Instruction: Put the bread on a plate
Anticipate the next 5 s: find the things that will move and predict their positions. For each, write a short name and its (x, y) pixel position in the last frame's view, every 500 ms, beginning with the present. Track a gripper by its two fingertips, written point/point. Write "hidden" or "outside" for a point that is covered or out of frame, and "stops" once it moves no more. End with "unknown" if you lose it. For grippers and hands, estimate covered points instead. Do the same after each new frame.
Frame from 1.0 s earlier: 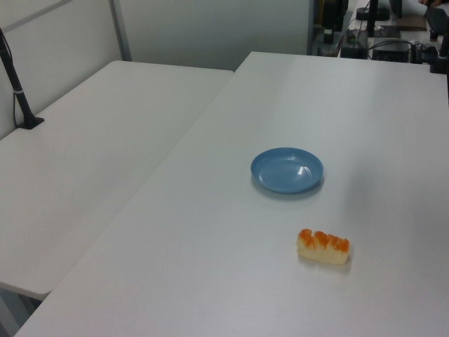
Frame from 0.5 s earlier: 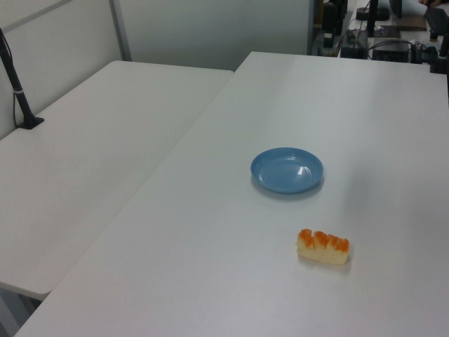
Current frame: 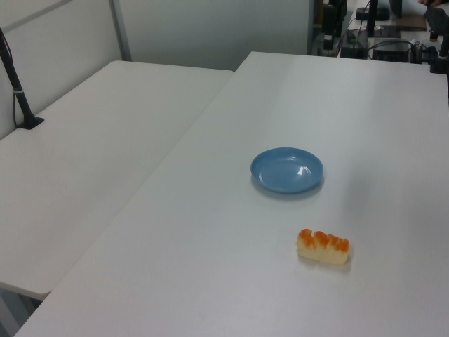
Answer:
bread roll with orange top: (323, 247) (323, 247) (323, 247) (323, 247) (323, 247) (323, 247) (323, 247) (323, 247) (323, 247) (322, 247) (315, 239)
gripper: (337, 38)/(329, 50) (337, 43)/(330, 55) (339, 45)/(332, 57) (342, 57)/(335, 68) (339, 113)/(327, 127) (354, 168)/(350, 191) (341, 195)/(336, 220) (334, 222)/(326, 249) (334, 229)/(327, 257) (332, 241)/(329, 258) (326, 239)/(323, 251)

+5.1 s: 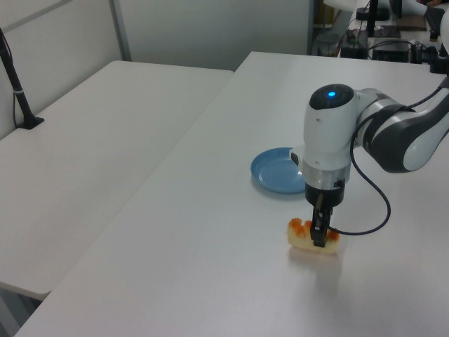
bread roll with orange top: (313, 237) (286, 181) (283, 134) (288, 118) (284, 129) (285, 147) (284, 164) (284, 172) stops
gripper: (323, 234)/(319, 246) (295, 181)/(289, 190) (292, 129)/(286, 136) (299, 117)/(294, 124) (293, 130)/(288, 136) (295, 150)/(290, 156) (293, 166)/(288, 172) (298, 156)/(282, 174) (316, 94)/(298, 111) (339, 28)/(330, 42) (332, 28)/(323, 42)

